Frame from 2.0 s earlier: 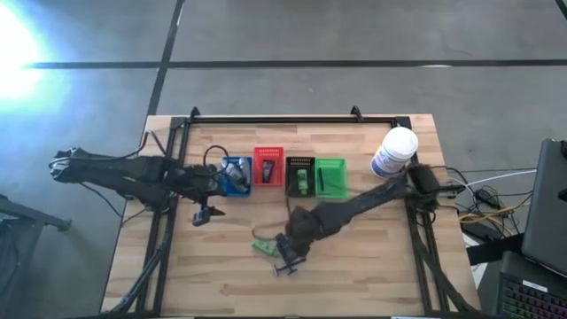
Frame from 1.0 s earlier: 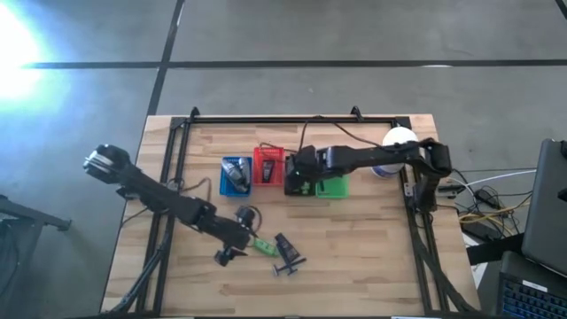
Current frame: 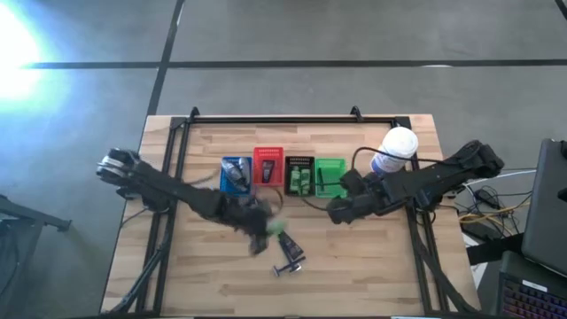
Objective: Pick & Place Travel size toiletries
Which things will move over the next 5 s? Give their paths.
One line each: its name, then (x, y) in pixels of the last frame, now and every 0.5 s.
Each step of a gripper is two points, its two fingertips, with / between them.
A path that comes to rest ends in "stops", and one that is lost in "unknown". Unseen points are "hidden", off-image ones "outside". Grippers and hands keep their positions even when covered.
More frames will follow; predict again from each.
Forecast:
small green bottle: (274, 228) (292, 172) (299, 173) (301, 178) stops
dark disposable razor: (289, 257) (289, 257) (289, 257) (289, 257) (289, 257) hidden hidden hidden (292, 260) (294, 255) (305, 229)
robot's left gripper: (271, 227)/(273, 233) (290, 169)/(295, 169) (294, 172)/(305, 174) (277, 201)/(278, 216) (252, 212)/(252, 229) (238, 219)/(238, 235) (236, 218)/(235, 235) (237, 218)/(234, 235) (237, 218)/(234, 235) (237, 217)/(234, 234) (241, 215)/(239, 232)
robot's right gripper: (334, 198)/(345, 190) (332, 193)/(344, 186) (334, 198)/(348, 188) (329, 247)/(328, 228) (314, 271)/(312, 254) (304, 269)/(303, 257) (285, 263)/(294, 256) (282, 264)/(291, 258) (288, 266)/(294, 262) (290, 259)/(291, 259) (317, 192)/(317, 192)

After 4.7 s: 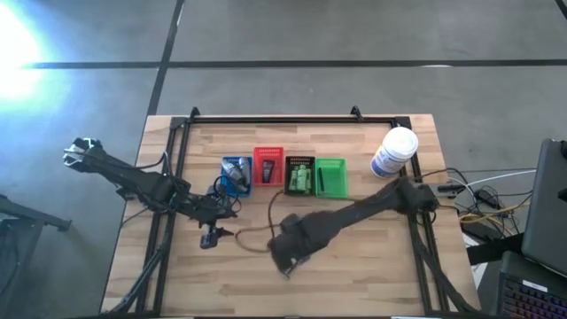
dark disposable razor: (292, 267) (292, 267) (292, 267) (292, 267) (292, 267) (292, 267) hidden hidden hidden hidden (335, 181)
dark disposable razor: (295, 253) (311, 214) (328, 175) (329, 177) stops
robot's left gripper: (238, 217)/(235, 234) (243, 211)/(242, 228) (250, 169)/(254, 185) (251, 163)/(254, 178) (239, 185)/(237, 201) stops
robot's right gripper: (297, 247)/(298, 247) (324, 169)/(325, 169) (328, 177)/(329, 177) (325, 181)/(332, 180) (318, 219)/(320, 206) (303, 272)/(295, 262) (296, 275)/(290, 267) (297, 269)/(297, 268) (300, 257)/(300, 256) (326, 199)/(327, 199) (334, 174)/(334, 174)

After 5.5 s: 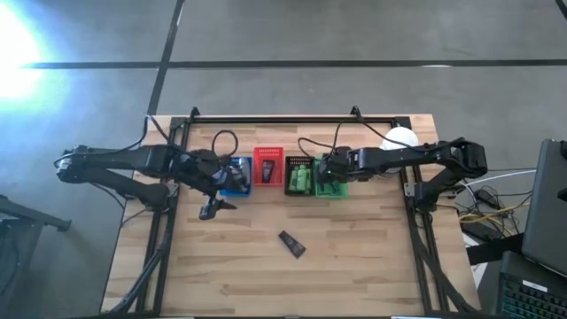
black toiletry tube: (292, 245) (292, 245) (292, 245) (292, 245) (285, 232) (271, 214) hidden hidden hidden hidden (263, 170)
robot's left gripper: (242, 189)/(238, 206) (266, 210)/(256, 225) (293, 229)/(284, 243) (295, 233)/(287, 245) (284, 230)/(280, 236) (263, 171)/(270, 173) (262, 169)/(269, 169) (271, 165)/(282, 169) (269, 170)/(271, 183) (238, 170)/(235, 183) (209, 173)/(203, 187)
robot's right gripper: (328, 176)/(336, 176) (330, 193)/(344, 187) (357, 204)/(371, 198) (362, 196)/(376, 189) (363, 195)/(376, 189) (360, 188)/(372, 184) (356, 187)/(370, 183) (349, 193)/(363, 185) (346, 203)/(356, 187) (356, 209)/(357, 194) (373, 197)/(366, 181)

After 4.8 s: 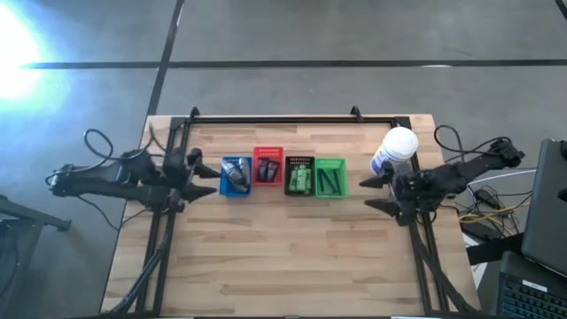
robot's left gripper: (220, 173)/(215, 187) (207, 178)/(202, 191) (214, 171)/(211, 184) (223, 175)/(222, 185) stops
robot's right gripper: (364, 202)/(359, 187) (378, 190)/(372, 177) (372, 193)/(368, 182) (370, 195)/(366, 184) (370, 196)/(366, 183) (368, 164)/(370, 153) (368, 162)/(371, 150) (361, 203)/(358, 181) (359, 194)/(358, 175) stops

